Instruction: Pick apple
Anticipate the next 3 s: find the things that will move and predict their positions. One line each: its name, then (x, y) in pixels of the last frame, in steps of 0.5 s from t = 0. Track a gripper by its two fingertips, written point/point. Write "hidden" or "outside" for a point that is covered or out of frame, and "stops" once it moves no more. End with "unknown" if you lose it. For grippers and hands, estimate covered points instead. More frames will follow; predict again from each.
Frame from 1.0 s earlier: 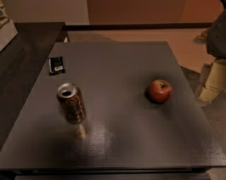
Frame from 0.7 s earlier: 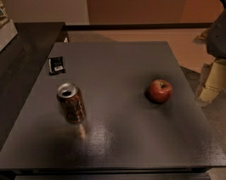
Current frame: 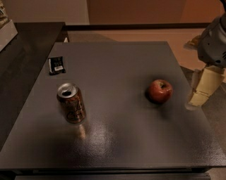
red apple: (160, 91) (160, 91) (160, 91) (160, 91) (160, 90) (159, 88) (159, 85)
robot gripper: (190, 107)/(185, 47) (179, 112)/(174, 55) (171, 115)/(167, 61) (165, 118)/(161, 66) (161, 114)/(158, 69) (159, 106)/(156, 71) (156, 99)/(154, 73)

